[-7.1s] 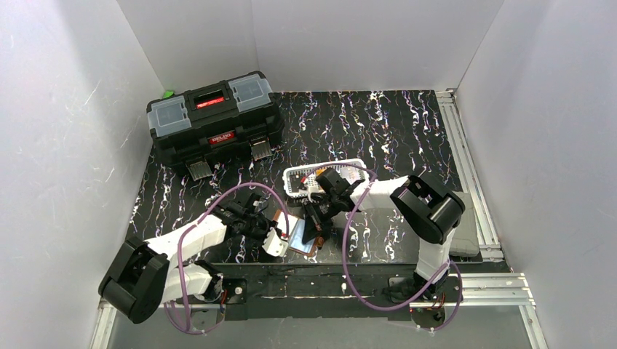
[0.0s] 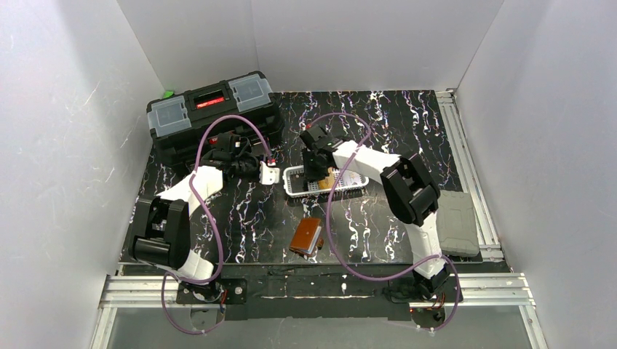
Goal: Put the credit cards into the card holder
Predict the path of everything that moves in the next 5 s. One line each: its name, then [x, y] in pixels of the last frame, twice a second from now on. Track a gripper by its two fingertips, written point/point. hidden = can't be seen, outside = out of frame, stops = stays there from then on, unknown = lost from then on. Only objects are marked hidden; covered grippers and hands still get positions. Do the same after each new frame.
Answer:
white plastic basket: [326, 178] [326, 178] [326, 178] [326, 178] [324, 178] [323, 177] [321, 176] [319, 175] [318, 174] stops
left gripper: [277, 172]/[276, 162] [280, 176]/[279, 167] [283, 181]/[282, 172] [287, 186]/[285, 177] [288, 187]/[286, 179] stops
right gripper: [308, 184]/[316, 182] [305, 185]/[314, 183] [303, 185]/[311, 183] [300, 186]/[309, 184] [300, 185]/[308, 183] [300, 183]/[308, 181] [300, 181]/[308, 180] [300, 179]/[308, 178] [300, 177]/[308, 177] stops

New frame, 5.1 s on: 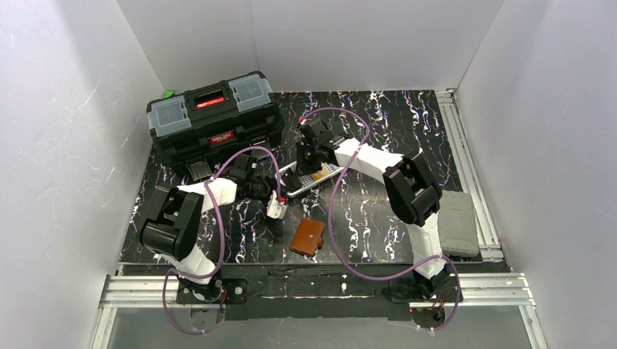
white plastic basket: [314, 173] [315, 173] [316, 172] [320, 161] stops
orange credit card: [318, 174] [318, 174] [318, 173] [321, 162] stops
black credit card: [292, 180] [296, 177] [300, 173] [306, 166] [310, 184] [314, 207] stops
left gripper: [291, 190]/[287, 181] [291, 189]/[288, 181] [291, 188]/[288, 180] [283, 169]/[281, 161] [278, 174]/[283, 166] [274, 184]/[288, 177] [286, 194]/[290, 187] [291, 192]/[297, 185] [301, 204]/[305, 195] [295, 217]/[301, 207] [294, 223]/[301, 211]
right gripper: [300, 174]/[308, 174] [302, 171]/[310, 171] [305, 168]/[313, 167] [310, 161]/[318, 160] [311, 160]/[320, 159] [311, 161]/[320, 160] [331, 194]/[343, 196] [326, 180]/[338, 181] [327, 189]/[340, 191] [320, 202]/[331, 204] [311, 211]/[323, 212]

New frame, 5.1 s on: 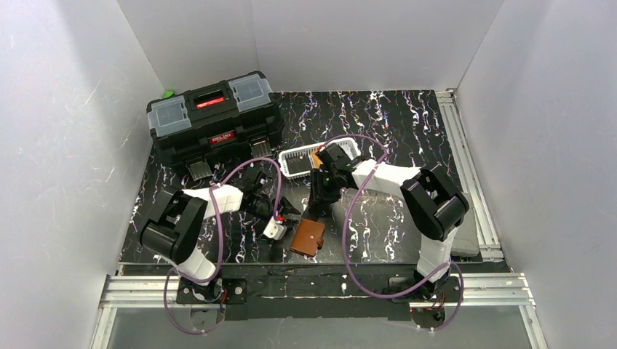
brown leather card holder: [308, 237] [308, 237] [308, 237] [308, 237] [308, 237] [308, 237] [308, 237] [308, 237] [310, 243] [312, 247] [315, 247]
black credit card: [314, 208] [314, 208] [314, 208] [310, 208] [302, 207] [296, 206] [296, 206] [291, 226] [288, 236] [288, 244] [290, 249]
left gripper: [294, 224]/[301, 212] [295, 222]/[302, 209] [296, 222]/[303, 208] [293, 223]/[299, 210] [287, 226]/[293, 213] [281, 231]/[286, 218] [273, 245]/[284, 231] [276, 260]/[284, 247] [282, 260]/[288, 249] [289, 261]/[294, 251] [295, 261]/[299, 252]
right gripper: [309, 213]/[321, 213] [318, 211]/[330, 211] [319, 211]/[331, 211] [309, 205]/[319, 204] [302, 188]/[312, 187] [297, 178]/[307, 178] [294, 195]/[304, 195] [288, 219]/[297, 218] [288, 227]/[298, 225] [288, 232]/[298, 230] [288, 234]/[298, 232]

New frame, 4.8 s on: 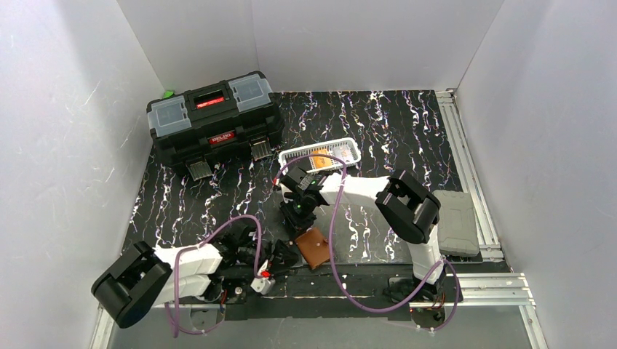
left gripper: [294, 262]/[298, 254] [296, 259]/[300, 251] [298, 257]/[302, 248] [299, 257]/[304, 247] [288, 231]/[297, 224] [269, 190]/[283, 185] [268, 186]/[280, 181] [270, 192]/[280, 185] [273, 198]/[280, 189] [276, 204]/[280, 192] [279, 210]/[280, 196]
right gripper: [288, 233]/[298, 231] [287, 234]/[297, 233] [289, 231]/[300, 230] [297, 219]/[308, 219] [300, 202]/[312, 201] [301, 180]/[312, 179] [306, 181]/[317, 180] [313, 189]/[323, 188] [319, 196]/[328, 195] [326, 203]/[334, 202] [332, 211]/[340, 210]

